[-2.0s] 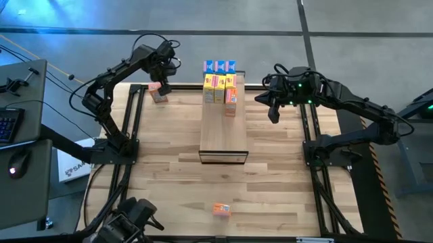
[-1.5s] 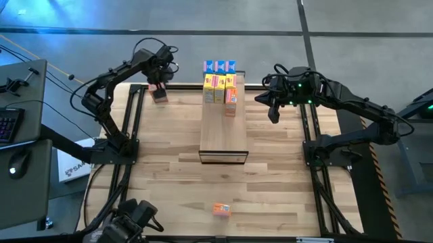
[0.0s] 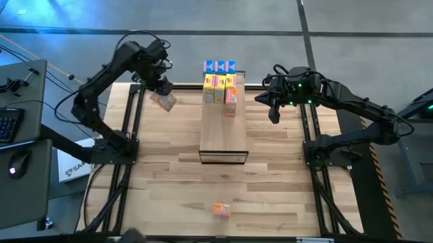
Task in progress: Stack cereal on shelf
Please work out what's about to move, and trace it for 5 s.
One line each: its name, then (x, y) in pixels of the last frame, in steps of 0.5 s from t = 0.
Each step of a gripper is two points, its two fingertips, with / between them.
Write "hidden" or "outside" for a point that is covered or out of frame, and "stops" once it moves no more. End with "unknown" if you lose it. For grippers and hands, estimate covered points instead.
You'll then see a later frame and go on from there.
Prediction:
orange cereal box: (164, 100) (190, 103) (207, 105) (208, 104) (205, 109) (205, 108) (205, 108) (205, 108) (207, 107) (213, 105) (219, 104)
robot's left gripper: (156, 93)/(162, 95) (181, 102)/(188, 101) (204, 100)/(210, 99) (199, 100)/(206, 98) (200, 101)/(210, 100) (201, 98)/(211, 97) (200, 92)/(208, 93) (192, 114)/(192, 114) (194, 118)/(194, 118) (202, 110)/(202, 110) (211, 110)/(211, 110)

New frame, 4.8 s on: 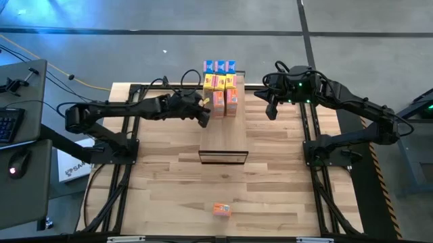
orange cereal box: (221, 210) (221, 210) (221, 210) (221, 210) (221, 210) (221, 210) (221, 210) hidden hidden (189, 187) (188, 179)
robot's left gripper: (210, 111)/(210, 111) (209, 106)/(209, 106) (212, 101)/(212, 101) (215, 96)/(215, 96) (208, 93)/(208, 93) (200, 107)/(200, 107) (188, 113)/(188, 113) (188, 117)/(188, 117) (179, 117)/(179, 117) (163, 112)/(163, 112) (148, 110)/(148, 110)
robot's right gripper: (254, 94)/(254, 94) (249, 103)/(249, 103) (238, 106)/(238, 106) (236, 104)/(236, 104) (243, 104)/(243, 104) (244, 149)/(244, 149) (240, 202)/(241, 198) (224, 219)/(229, 202) (224, 220)/(227, 208) (210, 208)/(213, 201) (189, 179)/(195, 176)

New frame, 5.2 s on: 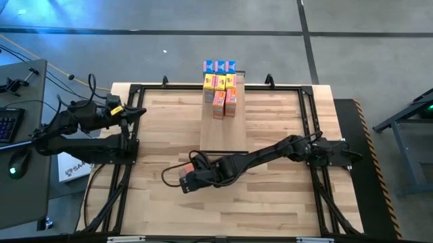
orange cereal box: (188, 174) (191, 175) hidden (175, 183) (175, 183) (175, 183) (175, 183) (175, 184) (175, 185) (178, 189) (184, 195)
robot's left gripper: (147, 110)/(147, 110) (147, 110)/(147, 110) (147, 110)/(147, 110) (151, 122)/(151, 122) (159, 147)/(159, 147) (163, 158)/(163, 158) (163, 163)/(163, 163) (166, 173)/(166, 173) (171, 188)/(171, 188) (167, 177)/(167, 177) (169, 198)/(169, 198)
robot's right gripper: (190, 178)/(196, 176) (192, 178)/(199, 176) (189, 177)/(200, 174) (197, 174)/(200, 172) (209, 195)/(209, 195) (194, 221)/(194, 221) (176, 205)/(176, 205) (183, 204)/(183, 204) (188, 214)/(188, 214) (186, 206)/(186, 206) (189, 207)/(189, 207)

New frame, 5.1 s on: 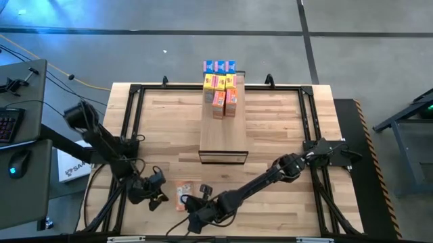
robot's left gripper: (168, 200)/(168, 200) (170, 207)/(170, 207) (174, 211)/(174, 211) (177, 206)/(177, 206) (177, 203)/(177, 203) (174, 202)/(174, 202) (178, 201)/(178, 201) (179, 199)/(179, 199) (185, 195)/(185, 195) (187, 193)/(187, 193) (186, 188)/(186, 188)
robot's right gripper: (190, 208)/(190, 208) (196, 208)/(196, 208) (192, 212)/(192, 212) (188, 215)/(188, 215) (184, 209)/(184, 209) (208, 207)/(208, 207) (206, 206)/(206, 206) (205, 202)/(205, 202) (199, 192)/(199, 192) (196, 192)/(196, 192) (192, 192)/(192, 192)

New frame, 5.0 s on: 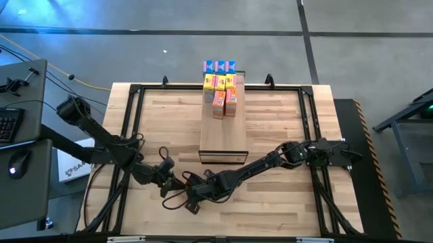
orange cereal box: hidden (183, 188) (172, 180) (168, 179) (171, 181) (176, 183) hidden (181, 194) stops
robot's left gripper: (186, 188)/(186, 188) (173, 183)/(173, 184) (173, 189)/(172, 191) (160, 170)/(161, 170) (162, 174)/(163, 175) (167, 177)/(167, 177) (169, 175)/(169, 175) (169, 178)/(170, 178) (167, 184)/(167, 184) (159, 191)/(159, 191) (166, 191)/(166, 191)
robot's right gripper: (192, 192)/(192, 192) (188, 196)/(188, 196) (180, 189)/(180, 189) (186, 194)/(186, 194) (187, 191)/(187, 191) (188, 193)/(188, 193) (192, 198)/(192, 198) (193, 199)/(193, 199) (193, 203)/(193, 203) (189, 202)/(189, 202) (194, 198)/(194, 198)

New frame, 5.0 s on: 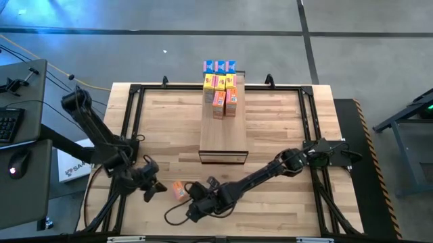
orange cereal box: (179, 191) (179, 189) (177, 189) (178, 190) (180, 192) (180, 192) (180, 191) hidden hidden (185, 186) (178, 170)
robot's left gripper: (166, 191)/(166, 191) (175, 180)/(175, 180) (169, 174)/(169, 175) (165, 180)/(167, 185) (183, 186)/(185, 190) (181, 184)/(188, 190) (171, 179)/(185, 185) (168, 185)/(184, 191) (168, 188)/(182, 193) (171, 188)/(180, 192) (171, 159)/(178, 160)
robot's right gripper: (194, 198)/(194, 198) (186, 197)/(186, 197) (182, 198)/(182, 198) (196, 192)/(196, 192) (217, 187)/(217, 187) (241, 171)/(241, 171) stops

